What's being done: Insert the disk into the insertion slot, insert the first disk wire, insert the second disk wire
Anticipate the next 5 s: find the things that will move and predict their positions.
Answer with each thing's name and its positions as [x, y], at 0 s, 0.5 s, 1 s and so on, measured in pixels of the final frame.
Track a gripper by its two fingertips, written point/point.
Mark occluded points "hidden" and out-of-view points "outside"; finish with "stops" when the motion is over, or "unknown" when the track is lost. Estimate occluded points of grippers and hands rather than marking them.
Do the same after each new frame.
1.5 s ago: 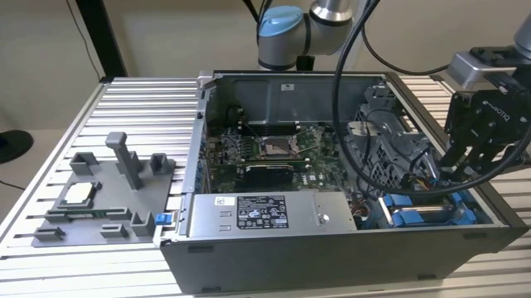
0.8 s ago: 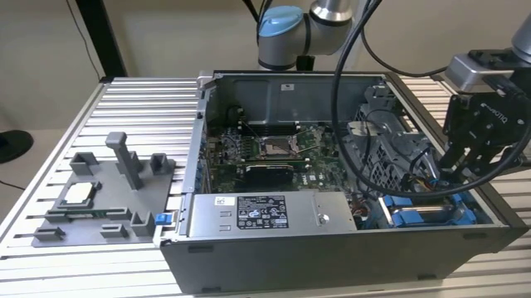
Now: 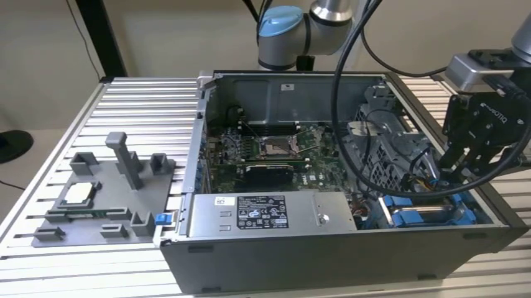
gripper: [438, 147]/[470, 191] [446, 171]/[449, 176] [447, 169]/[451, 174] [449, 166]/[452, 171] [446, 167]/[449, 172] [440, 169]/[443, 174] [434, 171]/[437, 177] [433, 170]/[436, 175] [436, 175]/[439, 180] [434, 177]/[437, 183] [432, 179]/[435, 184]

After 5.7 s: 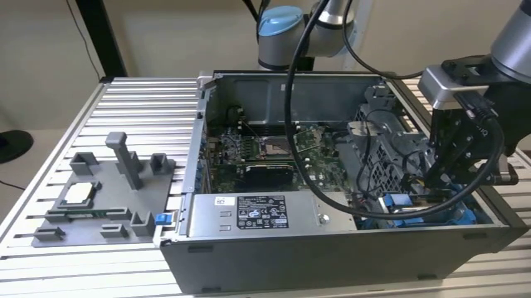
gripper: [432, 179]/[435, 184] [432, 180]/[435, 186] [432, 181]/[434, 186] [431, 181]/[434, 187] [431, 182]/[434, 188] [431, 183]/[434, 189] [430, 185]/[433, 190] [429, 186]/[432, 191] stops

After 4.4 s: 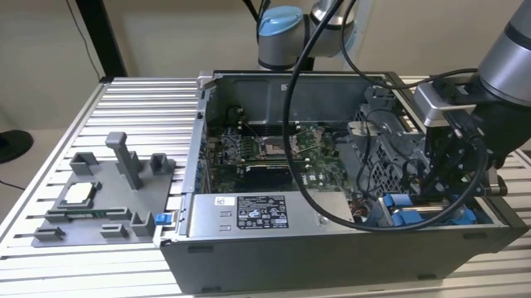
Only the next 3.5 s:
gripper: [427, 187]/[430, 193] [427, 188]/[430, 194] [426, 190]/[428, 195] [425, 190]/[428, 196] [418, 164]/[445, 215] [423, 157]/[451, 208] [428, 148]/[459, 199] [433, 141]/[465, 192]

